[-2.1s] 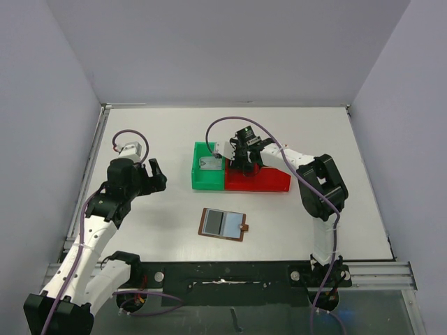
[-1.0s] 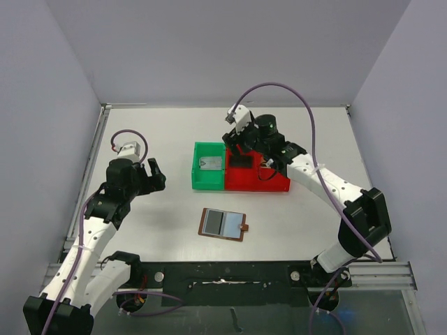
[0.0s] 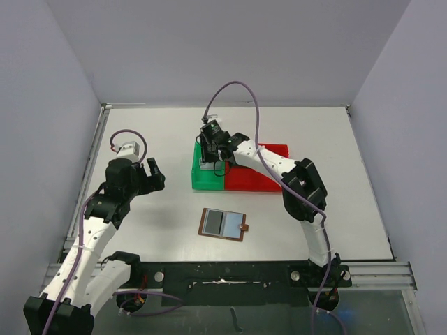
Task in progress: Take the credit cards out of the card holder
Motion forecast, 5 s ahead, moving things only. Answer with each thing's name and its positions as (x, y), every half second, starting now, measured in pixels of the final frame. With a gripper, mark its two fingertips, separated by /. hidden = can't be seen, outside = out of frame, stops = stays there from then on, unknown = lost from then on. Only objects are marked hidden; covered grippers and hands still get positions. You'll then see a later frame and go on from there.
robot's left gripper: (144, 180)/(163, 176) (143, 180)/(163, 176) (143, 180)/(163, 176) (143, 180)/(163, 176) (143, 180)/(163, 176) (144, 181)/(163, 177) (171, 186)/(184, 182) (196, 215)/(207, 212) (200, 216)/(209, 213) (203, 222)/(209, 220) (206, 225)/(209, 225)
robot's right gripper: (202, 158)/(207, 157) (199, 166)/(202, 166) (200, 170)/(202, 170) (200, 166)/(204, 166) (193, 165)/(203, 164) (199, 159)/(214, 156) (227, 182)/(245, 188) (219, 196)/(231, 204) (217, 215)/(225, 221) (219, 221)/(223, 224) (217, 221)/(221, 224)

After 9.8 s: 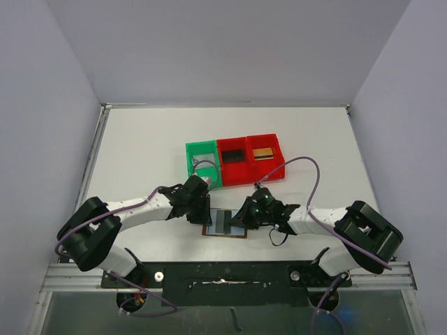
dark gray card: (223, 222) (224, 222) (226, 222) (227, 222) (228, 222) (228, 221) (231, 220) (239, 210) (248, 198) (250, 181) (245, 160)
robot's left gripper: (210, 224)/(212, 224) (210, 224)/(212, 224) (209, 223)/(212, 223) (216, 213)/(221, 213) (221, 223)/(222, 223) (221, 223)/(222, 223) (220, 222)/(221, 222) (213, 216)/(219, 216) (189, 201)/(206, 200) (151, 182)/(172, 179) (141, 181)/(162, 177)
robot's right gripper: (230, 222)/(230, 222) (227, 219)/(231, 221) (233, 219)/(233, 219) (233, 219)/(234, 220) (231, 218)/(234, 220) (229, 220)/(230, 221) (231, 218)/(231, 218) (238, 212)/(238, 212) (248, 199)/(248, 199) (254, 168)/(254, 168) (249, 154)/(249, 154)

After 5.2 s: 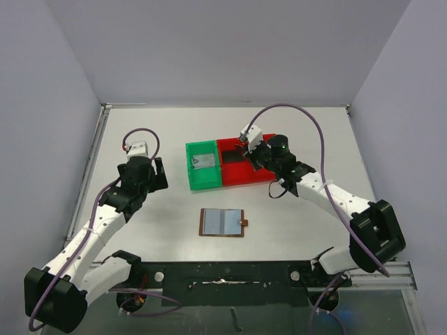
dark gray card: (244, 153) hidden hidden hidden hidden hidden hidden (233, 156) stops
robot's right gripper: (243, 153)/(243, 153) (234, 154)/(234, 154) (232, 152)/(232, 152) (232, 153)/(232, 153) (231, 155)/(231, 151) (231, 157)/(232, 147) (232, 160)/(234, 146) (229, 145)/(235, 130) (244, 138)/(268, 125) (249, 172)/(268, 172) (211, 206)/(233, 207)

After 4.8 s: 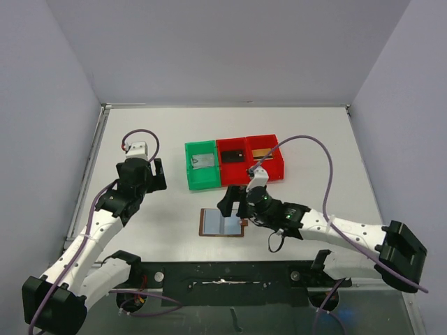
robot's right gripper: (219, 203)/(240, 203) (210, 212)/(226, 212) (209, 215)/(222, 215) (211, 216)/(220, 216) (214, 214)/(218, 215) (207, 213)/(218, 215) (205, 217)/(220, 216) (204, 217)/(222, 216) (203, 218)/(221, 217) (206, 216)/(218, 216) (211, 214)/(217, 215)

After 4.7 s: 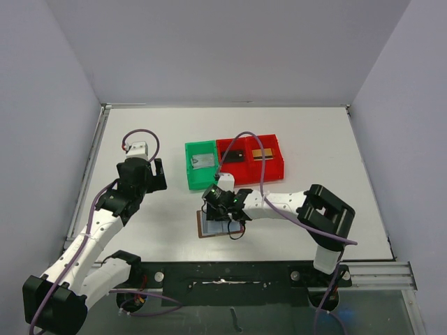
robot's left gripper: (141, 179)/(162, 176) (151, 181)/(171, 179) (201, 211)/(212, 210) (205, 220)/(216, 216) (205, 213)/(215, 210) (211, 213)/(219, 210) (211, 213)/(218, 209) (204, 213)/(212, 209) (198, 219)/(207, 215) (174, 207)/(184, 200) (170, 209)/(181, 203)

